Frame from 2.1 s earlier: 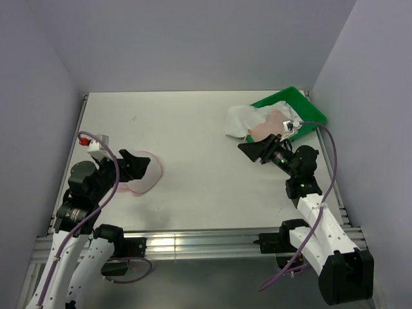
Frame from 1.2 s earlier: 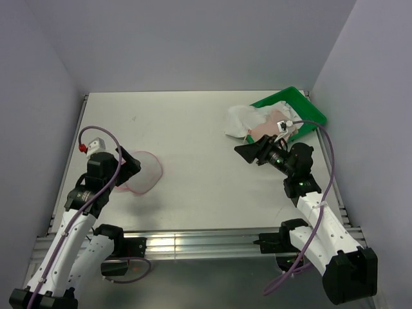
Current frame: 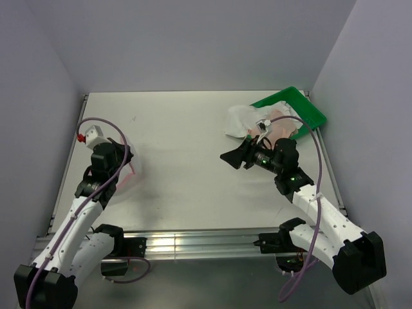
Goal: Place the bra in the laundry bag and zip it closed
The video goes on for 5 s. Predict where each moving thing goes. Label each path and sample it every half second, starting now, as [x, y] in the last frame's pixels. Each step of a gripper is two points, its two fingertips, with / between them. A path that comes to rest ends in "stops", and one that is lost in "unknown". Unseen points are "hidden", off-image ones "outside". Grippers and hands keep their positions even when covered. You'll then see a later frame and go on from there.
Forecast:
white mesh laundry bag with pink trim: [122, 169] [124, 166] [137, 172] stops
pink bra: [272, 129] [272, 129] [272, 129] [272, 130] [271, 134] [270, 136] [269, 136] [265, 137] [227, 170] [209, 185] [209, 185]
robot's left gripper: [128, 146]/[128, 146] [138, 138]/[140, 137] [156, 137]/[174, 133] [149, 146]/[166, 147] [155, 166]/[172, 171] [152, 169]/[169, 175] [153, 169]/[170, 175] [152, 169]/[170, 174] [153, 171]/[171, 174] [166, 172]/[183, 172] [174, 174]/[190, 173]
robot's right gripper: [221, 155]/[229, 153] [219, 155]/[228, 153] [219, 155]/[228, 152] [235, 145]/[240, 146] [264, 130]/[281, 136] [265, 134]/[281, 140] [275, 132]/[275, 132] [280, 114]/[280, 114] [225, 164]/[231, 163] [223, 171]/[238, 170] [208, 162]/[223, 159]

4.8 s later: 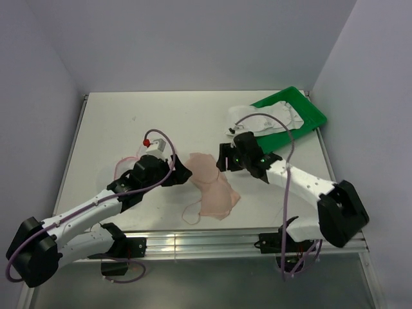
pink bra: [209, 185] [209, 185] [208, 178] [209, 176] [209, 162] [207, 152] [205, 147] [204, 147] [204, 151] [200, 157] [196, 158]
robot's left gripper: [174, 174]/[191, 172] [171, 180]/[186, 179] [172, 182]/[187, 181] [175, 181]/[192, 180] [178, 179]/[194, 178] [181, 170]/[196, 174] [188, 162]/[201, 169] [196, 160]/[202, 164] [197, 159]/[197, 159] [194, 151]/[194, 151] [190, 145]/[190, 145]
robot's right gripper: [217, 165]/[230, 164] [202, 161]/[215, 157] [209, 151]/[210, 151] [209, 151]/[222, 153] [211, 144]/[211, 144] [212, 125]/[212, 125] [210, 126]/[210, 126] [209, 127]/[209, 127] [211, 130]/[211, 130] [216, 154]/[216, 153] [214, 172]/[216, 160]

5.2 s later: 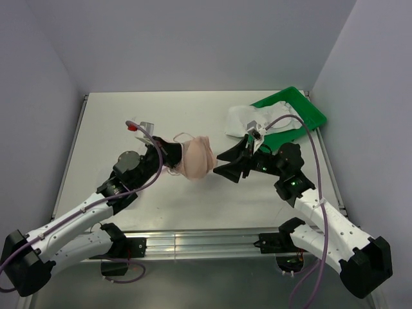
pink bra: [196, 158] [195, 164] [193, 172] [191, 178] [191, 179] [193, 182] [193, 178] [191, 174] [193, 165] stops
robot's left gripper: [188, 144]/[188, 144] [189, 149]/[189, 149] [196, 157]/[196, 157] [192, 163]/[192, 163] [192, 168]/[192, 168] [196, 170]/[196, 170] [185, 156]/[192, 163] [130, 161]/[146, 156] [100, 164]/[114, 158] [111, 166]/[123, 162] [111, 166]/[119, 164]
robot's right gripper: [213, 169]/[217, 156] [204, 155]/[211, 140] [202, 179]/[200, 160] [205, 174]/[207, 154] [203, 177]/[203, 155] [199, 187]/[197, 172] [197, 180]/[197, 179] [196, 176]/[196, 175] [199, 165]/[199, 165] [201, 163]/[201, 162] [197, 166]/[198, 165]

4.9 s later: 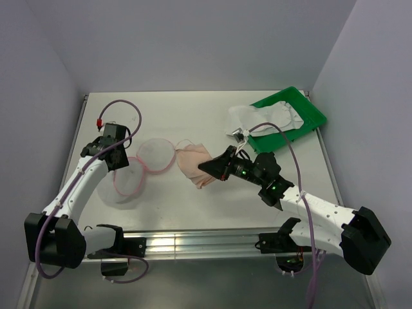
white mesh laundry bag with pink trim: [137, 172] [137, 172] [143, 167] [157, 168] [160, 165] [160, 165] [172, 168] [175, 173] [170, 172] [165, 172] [155, 173]
pink bra: [195, 165] [193, 167] [188, 167] [172, 152] [162, 166] [165, 167] [170, 172] [166, 177] [165, 174] [164, 173] [142, 176]
robot's left gripper: [111, 166]/[120, 164] [118, 170]/[123, 170] [130, 160]/[130, 160] [146, 160]/[146, 160] [148, 156]/[148, 156] [152, 155]/[152, 155] [165, 156]/[165, 156] [163, 165]/[163, 165] [153, 159]/[153, 159] [153, 158]/[153, 158] [150, 150]/[150, 150]
robot's right gripper: [199, 165]/[199, 165] [195, 167]/[195, 167] [190, 168]/[191, 168] [176, 155]/[177, 155] [160, 165]/[161, 165] [162, 165]/[162, 165] [160, 169]/[160, 170] [154, 171]/[158, 171] [157, 170]/[173, 169] [173, 172]/[173, 172] [151, 182]/[151, 182]

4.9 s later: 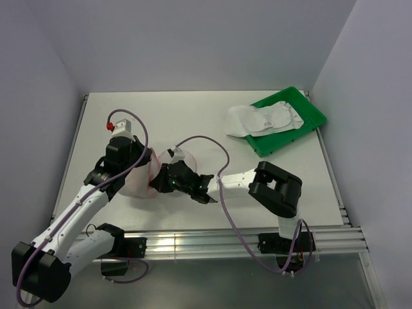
white mesh laundry bag with pink trim: [155, 173] [153, 175] [148, 174] stops
pink bra: [142, 175] [138, 180] [131, 176] stops
white bra: [263, 120] [263, 120] [263, 120] [263, 120] [263, 120] [262, 120] [261, 120] [255, 118] [229, 157] [220, 181] [219, 183]
robot's left gripper: [150, 150]/[150, 150] [136, 159]/[149, 153] [126, 149]/[143, 143] [146, 161]/[161, 164] [154, 168]/[168, 174] [155, 168]/[168, 175] [155, 168]/[169, 175] [153, 167]/[167, 172] [152, 166]/[167, 170] [173, 174]/[188, 177] [180, 184]/[196, 187]
robot's right gripper: [152, 183]/[152, 183] [146, 179]/[153, 179] [155, 169]/[172, 165] [216, 138]/[231, 141] [249, 121]/[259, 125] [261, 123]/[274, 131] [265, 129]/[266, 130] [267, 95]/[267, 95] [235, 141]/[238, 142] [243, 161]/[256, 166] [240, 170]/[247, 173]

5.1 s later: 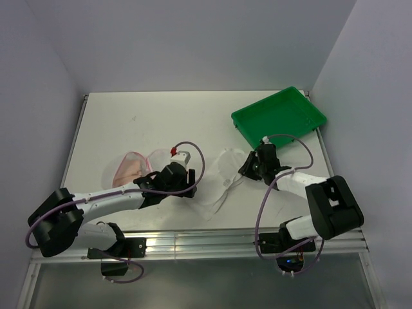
white bra: [218, 183] [211, 182] [207, 182] [206, 182] [206, 181] [204, 179] [211, 164] [212, 156] [209, 153] [205, 152] [201, 150]
robot's left gripper: [182, 185]/[196, 188] [190, 197]/[190, 197] [188, 192]/[202, 194] [180, 181]/[197, 183] [185, 181]/[201, 185] [184, 185]/[201, 189] [189, 181]/[204, 187] [185, 170]/[201, 177] [194, 164]/[205, 170] [200, 164]/[200, 164] [188, 144]/[188, 144]
robot's right gripper: [239, 171]/[243, 173] [225, 151]/[233, 153] [220, 153]/[229, 154] [218, 154]/[223, 155] [214, 155]/[223, 156] [218, 150]/[218, 150] [220, 132]/[220, 132] [221, 129]/[221, 129] [220, 129]/[220, 129] [222, 126]/[222, 126] [224, 148]/[224, 148]

